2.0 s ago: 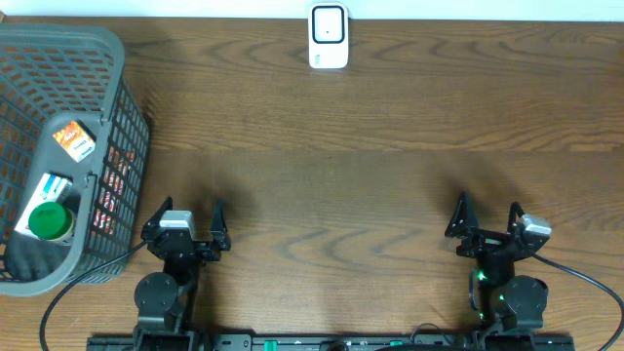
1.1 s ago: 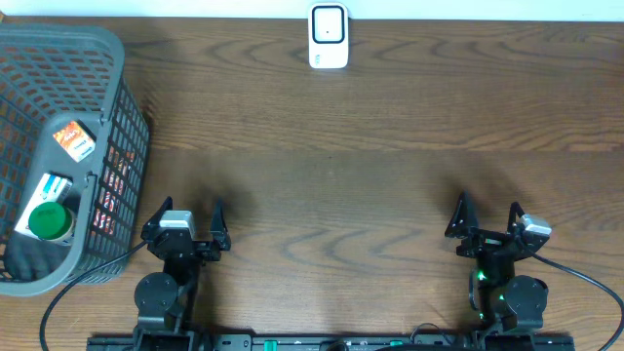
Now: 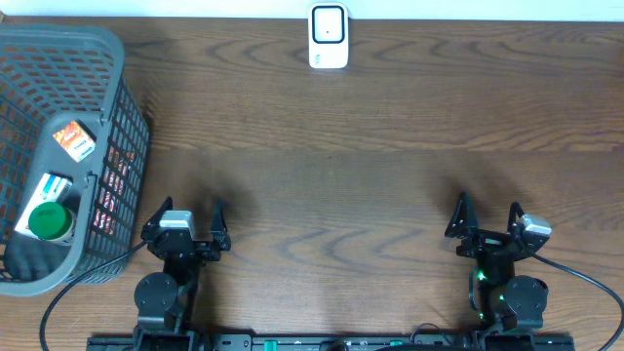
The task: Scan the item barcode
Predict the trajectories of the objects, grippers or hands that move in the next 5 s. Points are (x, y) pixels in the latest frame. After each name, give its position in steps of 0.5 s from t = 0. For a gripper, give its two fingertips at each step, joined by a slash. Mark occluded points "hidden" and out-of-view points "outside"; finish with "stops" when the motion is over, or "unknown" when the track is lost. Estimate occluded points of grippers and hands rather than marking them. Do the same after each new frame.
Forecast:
robot's left gripper: (171, 200)/(217, 200) (171, 200)/(217, 200) (171, 200)/(217, 200) (193, 199)/(236, 208) (203, 177)/(248, 194) (197, 162)/(245, 178) (85, 114)/(148, 96) outside (11, 231)/(30, 185) (18, 255)/(32, 211) (28, 242)/(41, 201)

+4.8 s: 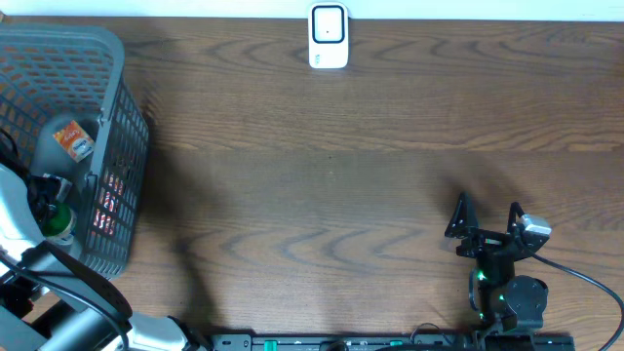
white jar with green lid: (53, 223) (56, 225) hidden hidden hidden hidden hidden hidden (157, 115) (231, 130) (251, 145)
robot's left gripper: (31, 250)/(45, 208) (52, 255)/(66, 216) (49, 257)/(64, 216) (71, 274)/(83, 234) (86, 283)/(93, 244) (82, 277)/(88, 248) (28, 223)/(34, 188) (40, 157)/(47, 122) (164, 131)/(191, 112) (230, 141)/(265, 129) (239, 156)/(270, 143)

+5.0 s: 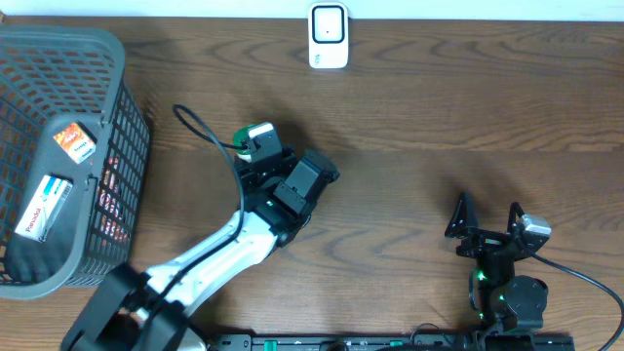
white jar with green lid: (251, 145) (252, 149) (236, 139) (243, 151) (250, 150) stops
robot's left gripper: (239, 156)/(270, 143) (238, 159)/(265, 145) (222, 152)/(248, 134) (223, 162)/(254, 141) (241, 141)/(289, 127) (95, 161)/(154, 123) outside/(14, 125) outside/(88, 29) (78, 62)/(139, 34) (4, 133)/(41, 86) (31, 146)/(63, 107)

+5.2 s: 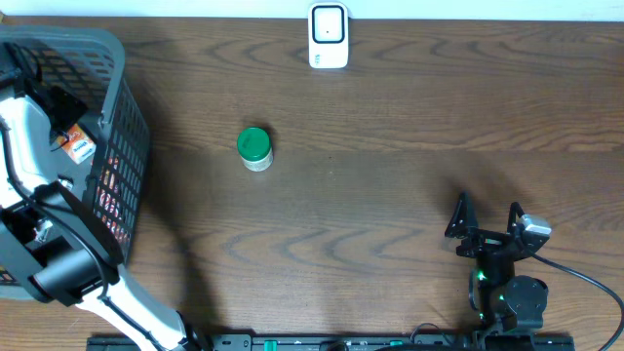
small orange box: (74, 142) (74, 142) (75, 146) (94, 125) (113, 103) hidden (333, 176) stops
robot's left gripper: (37, 153)/(68, 116) (54, 162)/(83, 129) (67, 154)/(80, 140) (8, 121)/(25, 99) (189, 125)/(212, 110) (319, 170)/(337, 156) (325, 192)/(339, 160) (203, 109)/(257, 78) outside (32, 197)/(58, 147) (59, 200)/(98, 168)

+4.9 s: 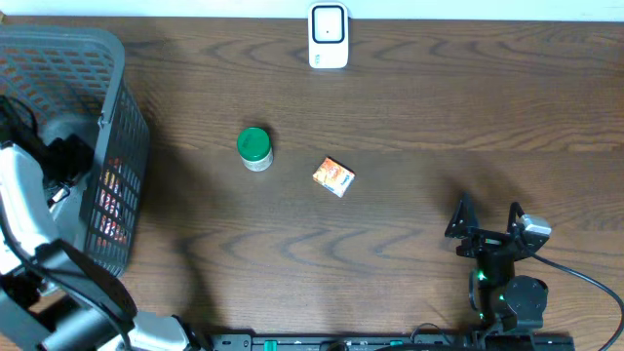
red candy bar: (110, 202) (110, 202) (110, 205) (89, 199) (106, 129) (300, 129) (362, 182) (389, 200) (388, 202) (389, 213) (403, 221)
robot's left gripper: (53, 199)/(91, 163) (85, 195)/(125, 170) (101, 195)/(121, 186) (85, 204)/(87, 203) (28, 81)/(29, 79) (297, 106)/(299, 106) (405, 185)/(406, 185) (401, 184)/(401, 184) (397, 191)/(398, 191) (393, 196)/(401, 194) (400, 180)/(414, 174)

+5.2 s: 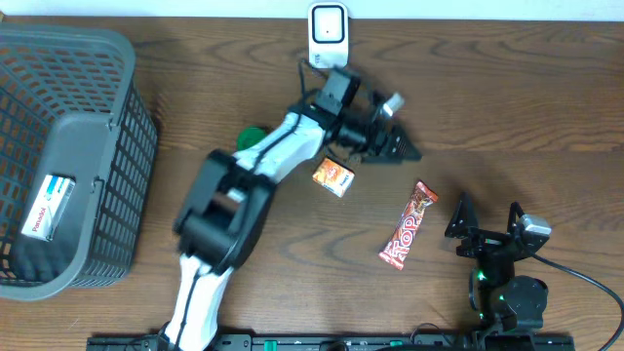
robot's left gripper: (404, 158)/(422, 154) (242, 92)/(298, 84) (5, 201)/(27, 138) (18, 226)/(34, 172) (30, 226)/(50, 179) (25, 185)/(26, 183) (24, 203)/(26, 201) (23, 200)/(25, 199) (25, 198)/(26, 196) (29, 194)/(30, 192) (29, 193)/(31, 192)

